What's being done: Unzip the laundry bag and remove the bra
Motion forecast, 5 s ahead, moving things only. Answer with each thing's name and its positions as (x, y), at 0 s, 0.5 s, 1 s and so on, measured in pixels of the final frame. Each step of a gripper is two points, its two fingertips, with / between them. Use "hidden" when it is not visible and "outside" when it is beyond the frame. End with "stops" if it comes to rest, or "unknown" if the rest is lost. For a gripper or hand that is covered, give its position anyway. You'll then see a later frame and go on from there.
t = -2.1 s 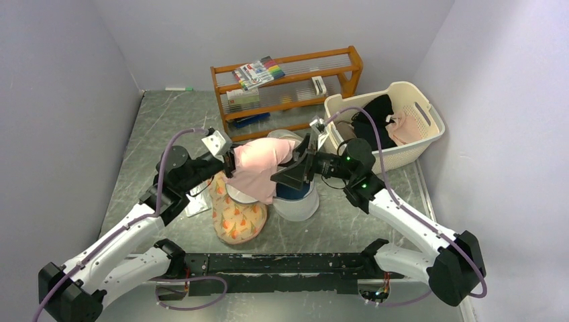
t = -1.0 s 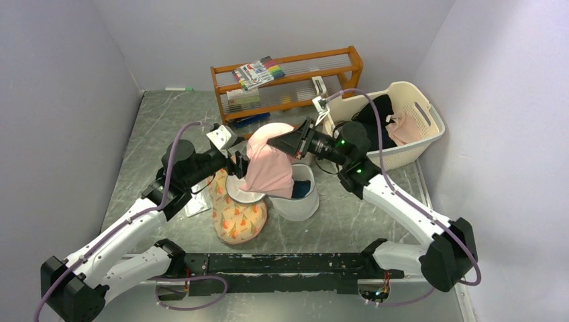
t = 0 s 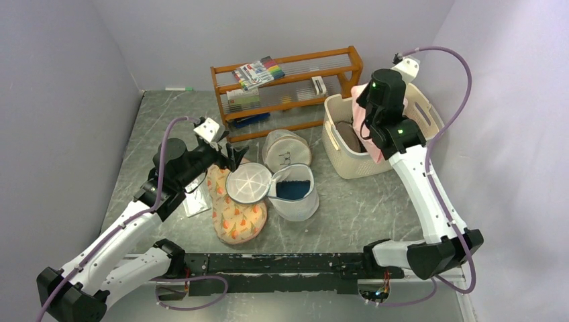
pink bra: (373, 123) (373, 131) (370, 135) stops
navy blue bra: (293, 191) (293, 191) (293, 191) (293, 191) (293, 191) (292, 194) (291, 202) stops
robot's left gripper: (228, 131)/(247, 146) (232, 133)/(250, 147) (237, 141)/(252, 156) (238, 135)/(253, 151) (239, 137)/(254, 154) (251, 150)/(264, 166) (265, 183)/(280, 196) (264, 188)/(274, 193) (270, 192)/(270, 192) stops
robot's right gripper: (369, 87)/(370, 88) (375, 102)/(376, 103) (360, 120)/(361, 121) (360, 108)/(381, 122) (302, 130)/(326, 130) (284, 199)/(294, 197) (286, 220)/(290, 219) (284, 217)/(288, 217) (282, 205)/(290, 204) (278, 194)/(289, 193) (274, 190)/(287, 189)

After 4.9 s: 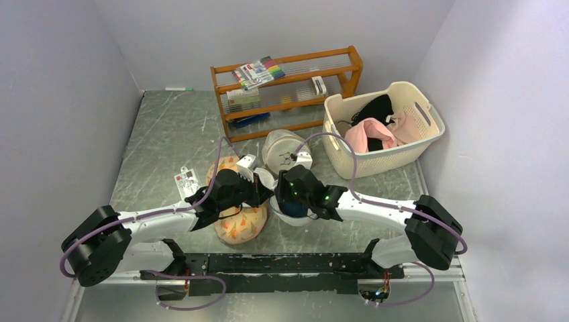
navy blue bra: (292, 204) (291, 201) (290, 198) (287, 189) (287, 174) (288, 179) (306, 145) (330, 137) (340, 135) (348, 127) (349, 129)
robot's left gripper: (274, 193)/(274, 193) (272, 195)/(272, 195) (271, 195)/(271, 195) (271, 198)/(271, 198) (272, 199)/(272, 199) (274, 200)/(274, 200) (274, 197)/(277, 199) (265, 175)/(277, 185) (225, 130)/(247, 141) (215, 143)/(235, 154) (214, 143)/(235, 155)
robot's right gripper: (275, 190)/(287, 189) (277, 193)/(283, 192) (283, 187)/(284, 187) (281, 174)/(282, 174) (289, 158)/(290, 158) (284, 159)/(285, 159) (308, 124)/(309, 123) (329, 123)/(330, 123) (345, 116)/(346, 116) (351, 98)/(352, 99) (344, 111)/(345, 112)

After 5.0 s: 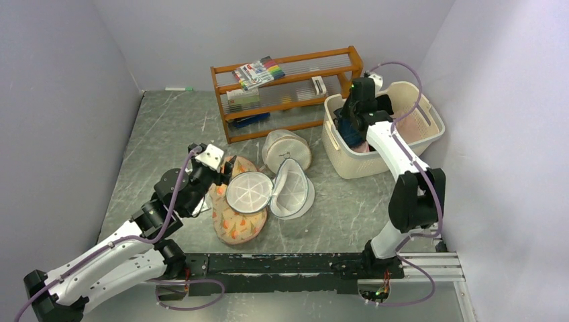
white mesh laundry bag: (273, 191) (273, 191) (273, 191) (273, 191) (273, 191) (274, 191) (275, 190) (276, 190) (276, 190) (279, 189) (284, 187)
robot's left gripper: (215, 143)/(235, 155) (216, 144)/(236, 155) (222, 147)/(241, 159) (230, 163)/(250, 172) (217, 192)/(238, 191) (221, 197)/(233, 195) (229, 194)/(230, 194) (231, 189)/(231, 189) (231, 189)/(232, 189) (237, 181)/(237, 181) (250, 170)/(250, 170)
robot's right gripper: (345, 110)/(346, 110) (335, 121)/(338, 122) (347, 102)/(367, 111) (305, 154)/(323, 153) (277, 187)/(295, 179) (284, 188)/(303, 178) (287, 189)/(306, 178) (295, 180)/(316, 174) (295, 181)/(316, 176) (305, 184)/(308, 183) (312, 186)/(313, 186)

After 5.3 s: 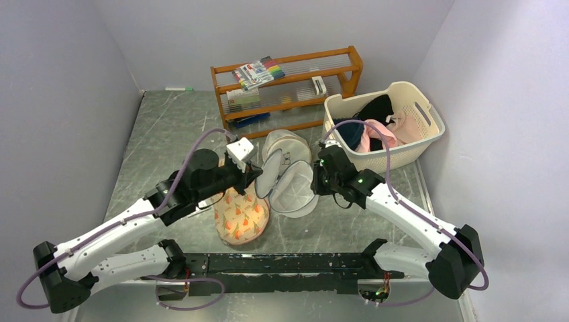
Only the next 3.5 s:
white mesh laundry bag: (287, 185) (290, 186) (292, 187) (293, 190) (294, 193) stops
robot's left gripper: (262, 170)/(262, 170) (284, 175)/(284, 175) (310, 197)/(310, 197) (311, 203)/(313, 207) (315, 190)/(324, 211) (289, 181)/(302, 195) (287, 189)/(301, 200) (261, 141)/(279, 155)
robot's right gripper: (312, 186)/(315, 186) (318, 161)/(334, 160) (388, 144)/(413, 148) (392, 150)/(420, 156) (386, 153)/(417, 157) (380, 152)/(411, 155) (369, 149)/(400, 153) (349, 146)/(380, 149)

